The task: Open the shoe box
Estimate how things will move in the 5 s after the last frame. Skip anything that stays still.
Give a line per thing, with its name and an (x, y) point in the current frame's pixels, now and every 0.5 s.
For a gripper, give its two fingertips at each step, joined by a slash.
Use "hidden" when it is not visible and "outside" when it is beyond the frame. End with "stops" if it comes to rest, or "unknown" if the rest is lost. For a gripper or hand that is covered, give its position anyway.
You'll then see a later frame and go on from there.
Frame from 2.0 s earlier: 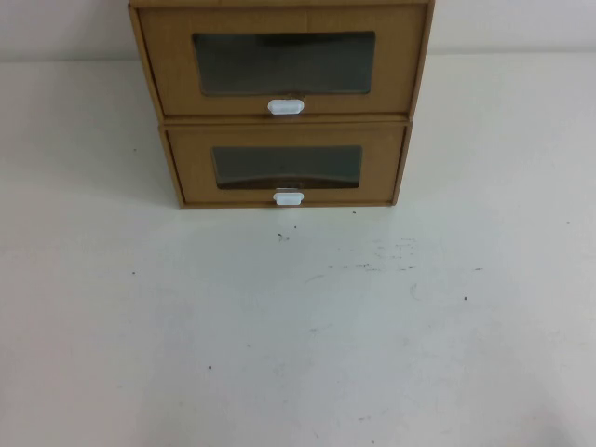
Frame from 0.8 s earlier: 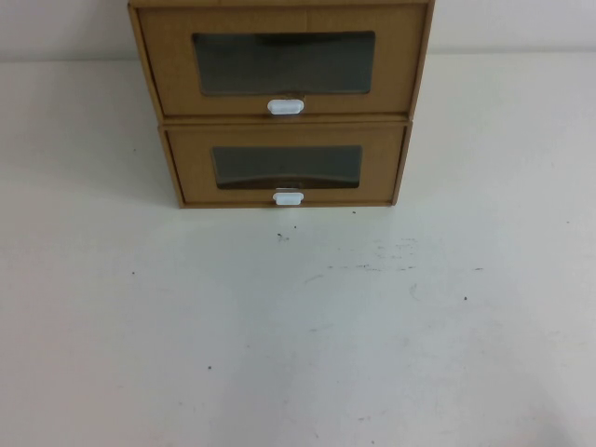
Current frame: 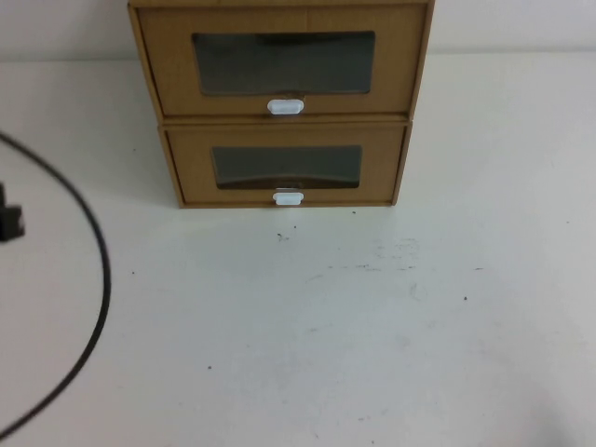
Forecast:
right gripper: outside outside outside outside outside outside outside (447, 157)/(443, 179) (319, 196)/(323, 214) (339, 158)/(339, 178) (340, 83)/(342, 120)

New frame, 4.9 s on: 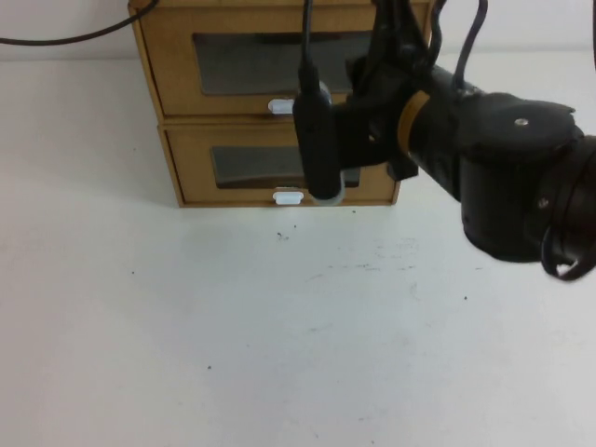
right gripper: (352, 65)/(354, 102) (292, 153)/(292, 190) (288, 124)/(289, 163) (288, 103)/(289, 143) (282, 112)/(283, 148) (284, 107)/(285, 140) (272, 95)/(274, 127) (282, 90)/(283, 118) (280, 101)/(280, 111) (281, 107)/(281, 116) (279, 113)/(279, 122)

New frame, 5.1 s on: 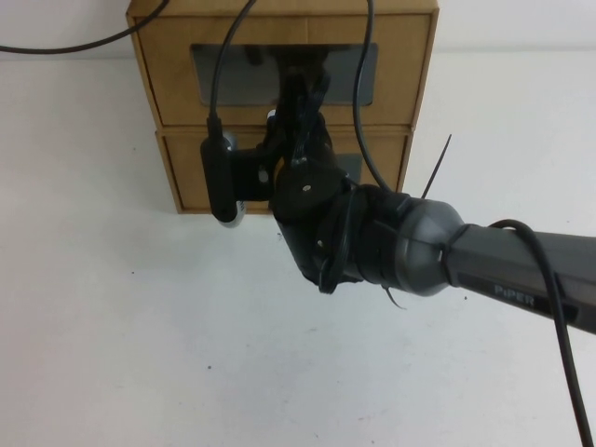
brown cardboard shoe box drawer with window and white tab: (284, 68) (283, 70) (277, 79) (272, 94) (266, 109) (261, 123) (259, 136) (256, 148) stops
right gripper: (278, 115)/(278, 123) (277, 117)/(277, 126) (268, 133)/(268, 142) (262, 160)/(262, 169) (255, 187)/(255, 196) (251, 213)/(251, 223) (248, 239)/(248, 248) (246, 265)/(246, 274) (246, 270)/(246, 280) (247, 271)/(247, 284) (250, 274)/(250, 303)

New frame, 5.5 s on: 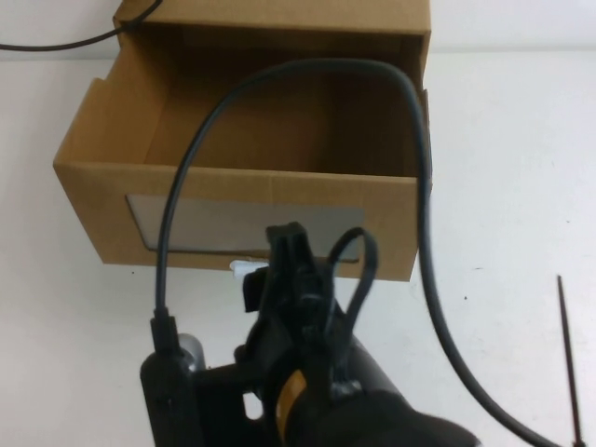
right gripper: (253, 277)/(253, 321) (282, 293)/(277, 380) outside outside outside outside outside outside outside outside outside

